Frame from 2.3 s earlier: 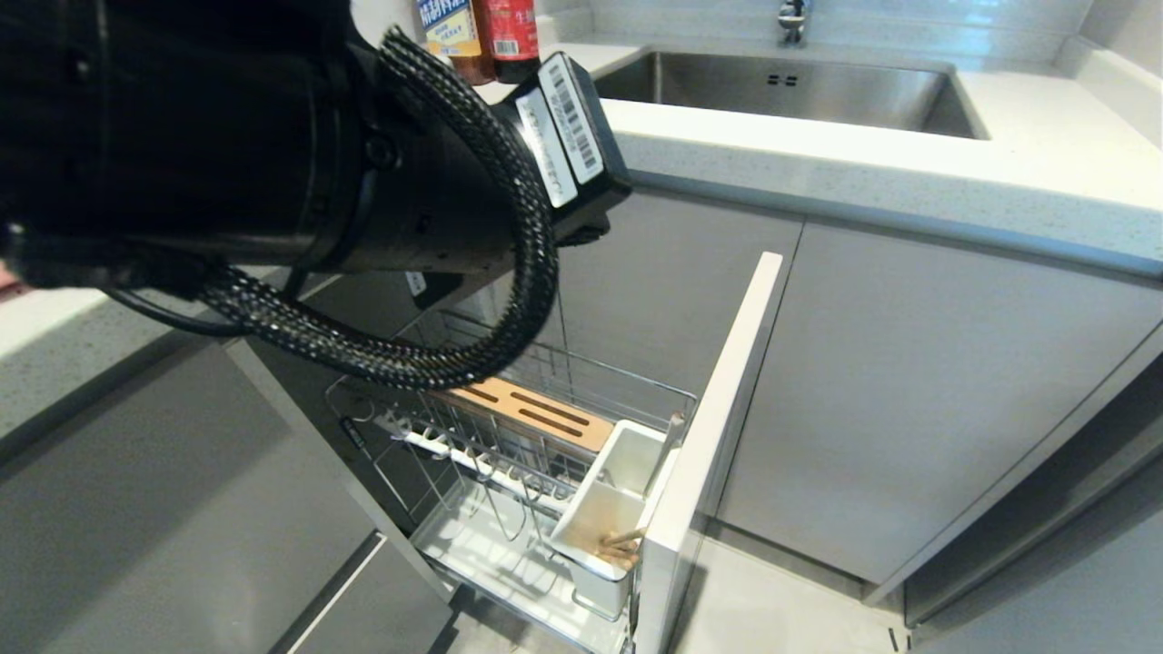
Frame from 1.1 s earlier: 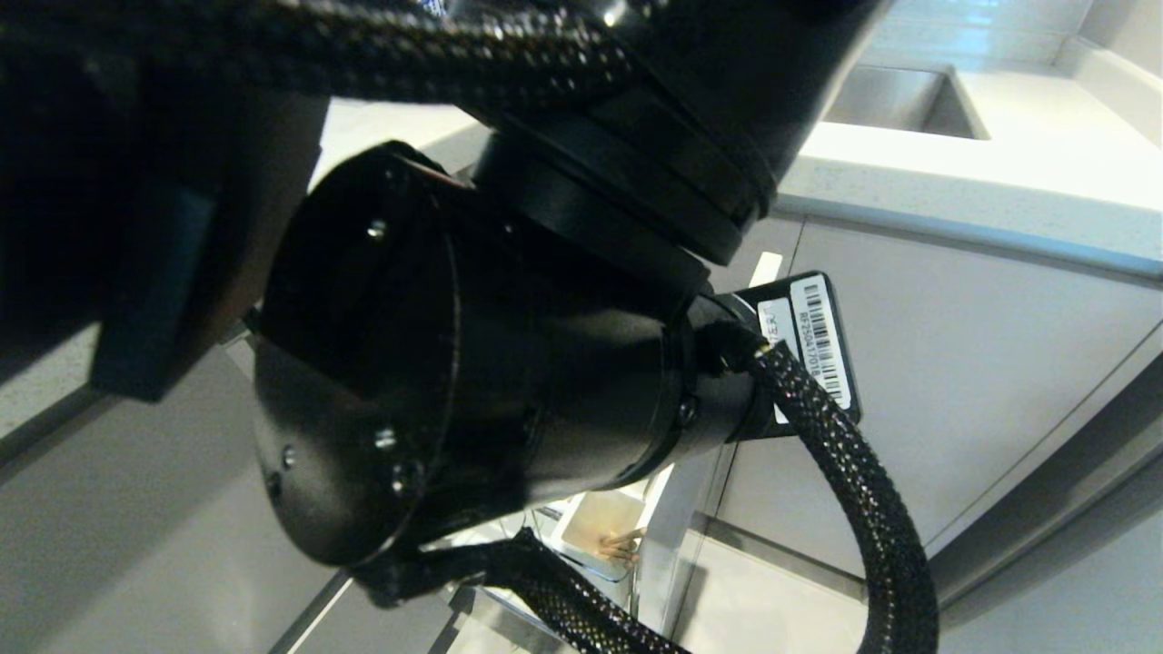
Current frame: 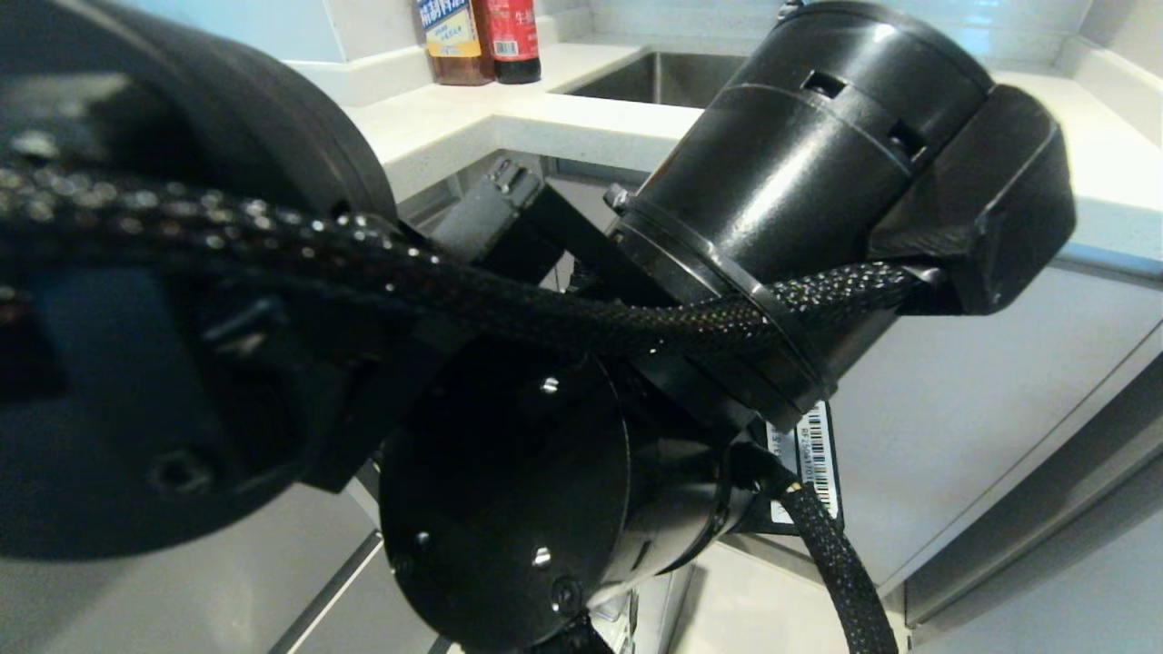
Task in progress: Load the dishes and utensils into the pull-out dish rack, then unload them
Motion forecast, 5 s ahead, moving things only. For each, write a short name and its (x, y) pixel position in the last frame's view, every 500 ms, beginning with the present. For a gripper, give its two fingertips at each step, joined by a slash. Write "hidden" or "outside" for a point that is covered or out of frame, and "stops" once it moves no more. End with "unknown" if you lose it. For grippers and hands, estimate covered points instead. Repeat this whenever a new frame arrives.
pull-out dish rack with grey front panel: (574, 476) (557, 471) (509, 456) (483, 439) (454, 419) (430, 402) (418, 395) (411, 389) (402, 382) stops
robot's left gripper: (739, 470)/(742, 470) (691, 453)/(693, 453) (618, 412)/(620, 412) (534, 386)/(537, 386) (451, 354)/(453, 354) (393, 327)/(395, 327) (374, 322)/(376, 322) (347, 319)/(349, 319) (371, 315)/(373, 315) (336, 270)/(339, 270) (127, 119)/(130, 119)

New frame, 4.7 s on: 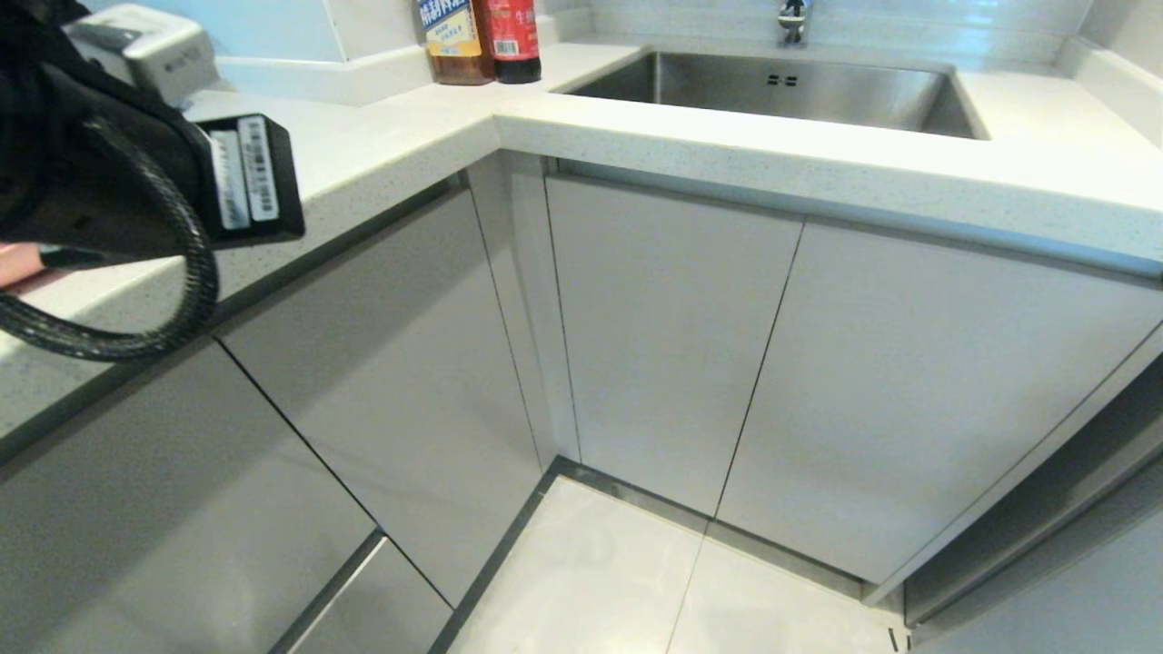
robot's left gripper: (286, 230)/(289, 230) outside/(0, 52) outside outside outside outside outside outside outside stops

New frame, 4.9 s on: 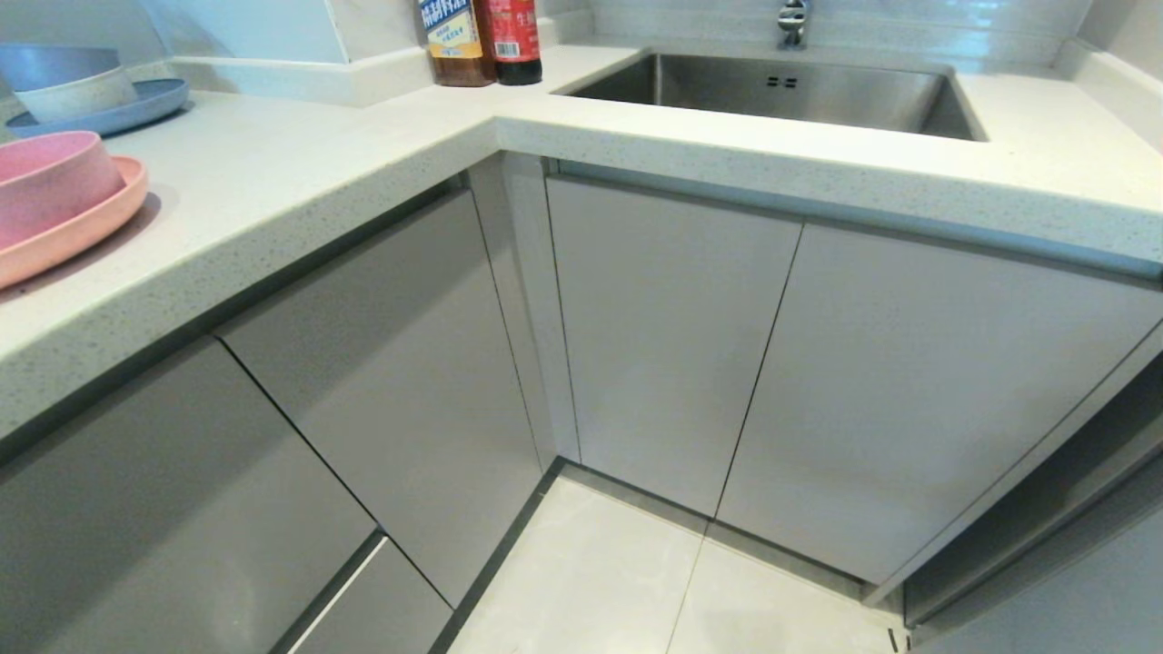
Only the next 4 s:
pull-out dish rack with grey front panel: (398, 380) (398, 380) (398, 380) (398, 380) (408, 391) (426, 416) (445, 445) (461, 472) (463, 477)

